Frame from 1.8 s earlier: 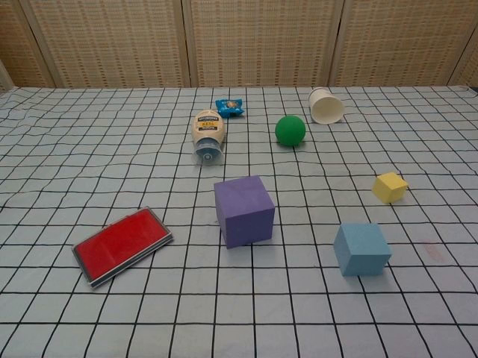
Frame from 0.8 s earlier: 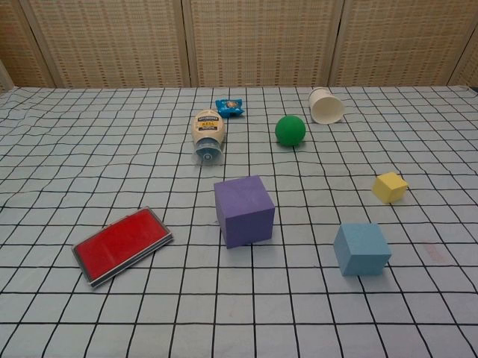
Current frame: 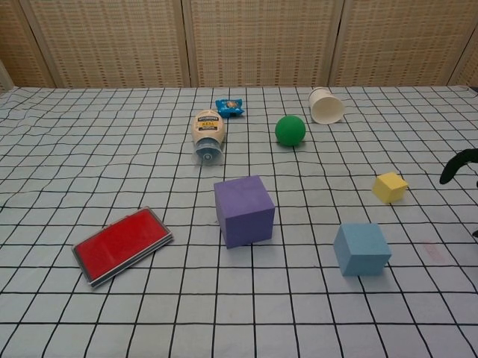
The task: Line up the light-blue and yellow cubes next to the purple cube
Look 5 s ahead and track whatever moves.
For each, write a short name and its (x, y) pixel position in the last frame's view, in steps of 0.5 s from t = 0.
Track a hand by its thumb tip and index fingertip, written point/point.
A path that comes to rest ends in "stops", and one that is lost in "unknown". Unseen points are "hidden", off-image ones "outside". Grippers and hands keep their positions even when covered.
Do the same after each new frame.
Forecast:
light-blue cube: (361, 249) (361, 249) (361, 249) (361, 249) (361, 249) (360, 248) (360, 240) (349, 208) (329, 192) (310, 195) (296, 201)
black and silver robot hand: (474, 234)/(442, 182) (444, 255)/(411, 199) (417, 270)/(383, 212) (399, 267)/(371, 210) (391, 271)/(365, 217) (381, 268)/(363, 223) (376, 259)/(368, 219) (364, 226)/(361, 187) (342, 209)/(342, 172) (322, 211)/(323, 175) (308, 216)/(308, 181)

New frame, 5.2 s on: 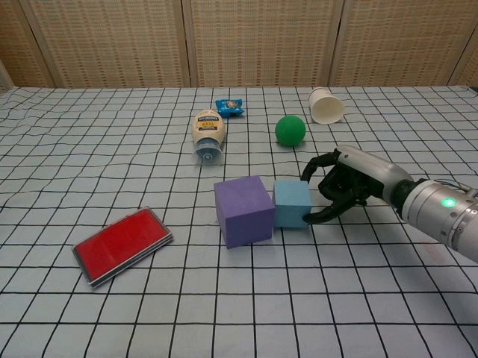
light-blue cube: (292, 204) (290, 208) (292, 209) (293, 211) (293, 211) (292, 211) (288, 212) (282, 213) stops
black and silver robot hand: (304, 219)/(304, 183) (302, 222)/(301, 188) (306, 222)/(302, 185) (313, 217)/(299, 172) (327, 203)/(314, 182) (325, 197)/(314, 200) (317, 199)/(305, 205) (309, 204)/(299, 205) (309, 201)/(297, 199) (358, 186)/(344, 161) (396, 182)/(375, 142)

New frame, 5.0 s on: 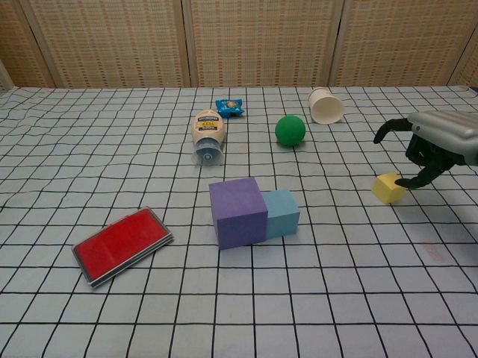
yellow cube: (390, 187) (390, 187) (390, 188) (390, 190) (390, 191) (388, 190) (385, 189) (344, 199) (329, 200) (318, 203) (310, 207)
black and silver robot hand: (396, 182)/(375, 142) (411, 187)/(394, 156) (407, 194)/(394, 167) (404, 197)/(395, 174) (401, 199)/(391, 175) (395, 200)/(385, 175) (388, 198)/(385, 175) (346, 208)/(344, 184) (332, 210)/(329, 186) (322, 212)/(319, 188) (311, 216)/(309, 191)

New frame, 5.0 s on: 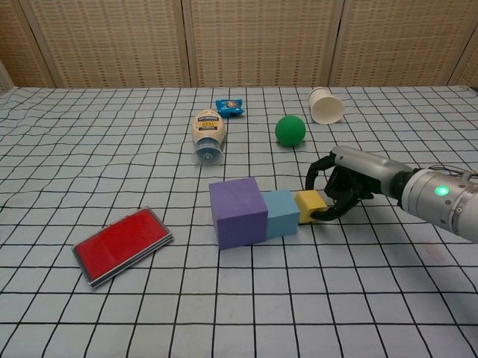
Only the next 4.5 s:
light-blue cube: (279, 214) (279, 214) (279, 214) (279, 214) (279, 214) (279, 214) (279, 214) (276, 213) (272, 215) (270, 216)
yellow cube: (310, 207) (307, 210) (305, 210) (305, 210) (305, 210) (305, 210) (304, 210) (301, 211) (297, 212) (295, 213)
purple cube: (238, 213) (238, 213) (238, 213) (238, 213) (238, 213) (238, 213) (238, 213) (235, 213) (231, 215) (229, 216)
black and silver robot hand: (311, 216)/(309, 191) (308, 219)/(306, 195) (314, 219)/(298, 189) (335, 197)/(323, 180) (331, 198)/(326, 200) (326, 203)/(320, 205) (322, 207)/(317, 204) (318, 208)/(314, 206) (314, 210)/(309, 207) (338, 207)/(329, 202)

